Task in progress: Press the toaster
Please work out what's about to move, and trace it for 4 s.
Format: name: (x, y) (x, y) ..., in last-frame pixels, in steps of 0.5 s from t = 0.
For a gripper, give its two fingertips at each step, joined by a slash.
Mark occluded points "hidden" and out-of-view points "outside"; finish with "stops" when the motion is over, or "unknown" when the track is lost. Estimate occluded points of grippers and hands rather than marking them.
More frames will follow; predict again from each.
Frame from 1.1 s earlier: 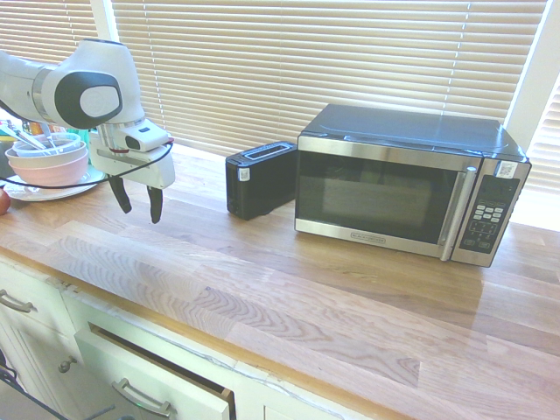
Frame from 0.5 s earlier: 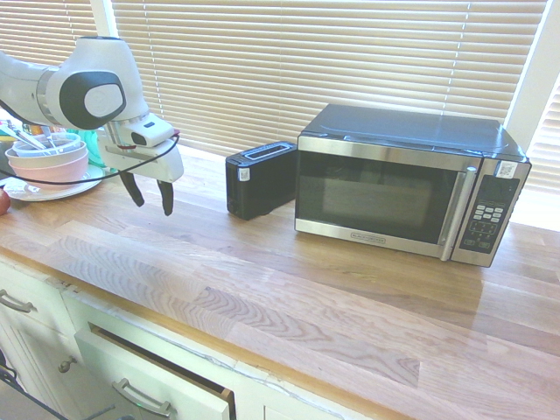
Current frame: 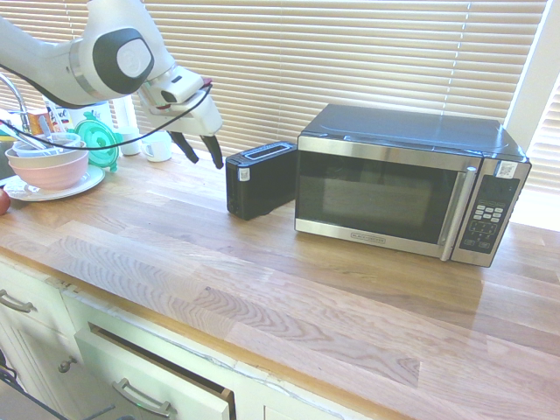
gripper: (222, 161)/(198, 156) (241, 151)/(218, 148) (237, 149)/(214, 146) (236, 151)/(214, 148) (238, 154)/(227, 152) (232, 151)/(229, 150) (229, 151)/(229, 151) (229, 155)/(229, 155) (231, 165)/(231, 165)

